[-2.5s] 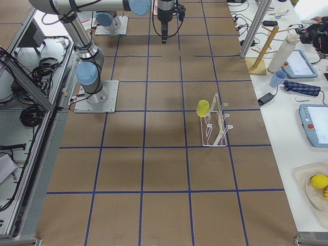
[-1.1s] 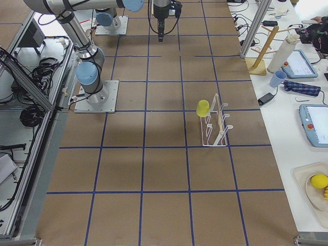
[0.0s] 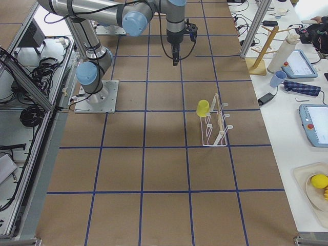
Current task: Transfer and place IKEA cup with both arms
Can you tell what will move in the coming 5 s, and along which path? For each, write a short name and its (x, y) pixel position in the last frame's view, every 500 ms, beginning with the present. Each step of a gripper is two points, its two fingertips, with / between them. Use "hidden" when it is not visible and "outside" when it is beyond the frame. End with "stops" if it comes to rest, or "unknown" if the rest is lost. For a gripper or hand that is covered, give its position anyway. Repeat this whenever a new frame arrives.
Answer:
yellow plastic cup: (203, 108) (203, 108) (203, 108) (203, 108) (203, 108) (203, 108) (203, 108) (203, 108) (202, 108) (202, 106) (200, 102)
robot's right gripper: (174, 53)/(175, 65) (184, 72)/(187, 84) (191, 83)/(198, 95) (195, 95)/(202, 107) (196, 97)/(203, 109) (199, 99)/(206, 111) (200, 100)/(206, 112) (199, 100)/(206, 112) (200, 102)/(205, 111) (200, 102)/(205, 111) (199, 97)/(205, 105)

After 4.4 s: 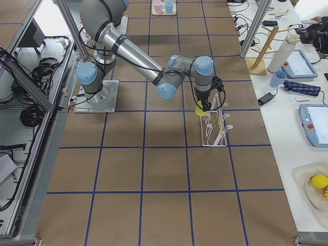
yellow plastic cup: (202, 108) (201, 103) (199, 98) (196, 81) (191, 58) hidden hidden hidden hidden hidden hidden
robot's left gripper: outside outside outside outside outside outside (176, 0)/outside outside outside stops
robot's right gripper: (200, 103)/(205, 111) (200, 98)/(205, 107) (198, 93)/(203, 101) (192, 75)/(198, 83) (187, 43)/(192, 51) (182, 13)/(185, 24) outside/(183, 3) outside outside/(186, 1) outside outside

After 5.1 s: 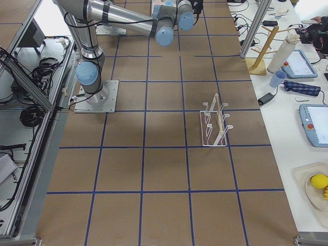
robot's right gripper: outside outside outside outside/(183, 1) outside/(191, 15) (191, 26)/(187, 41) (181, 38)/(177, 51) (171, 35)/(168, 46) (168, 36)/(165, 46) stops

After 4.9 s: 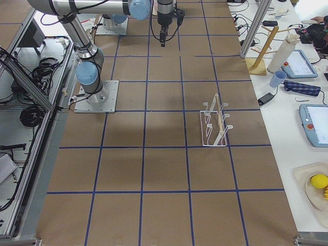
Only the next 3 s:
robot's left gripper: outside outside outside/(168, 0) outside outside outside outside

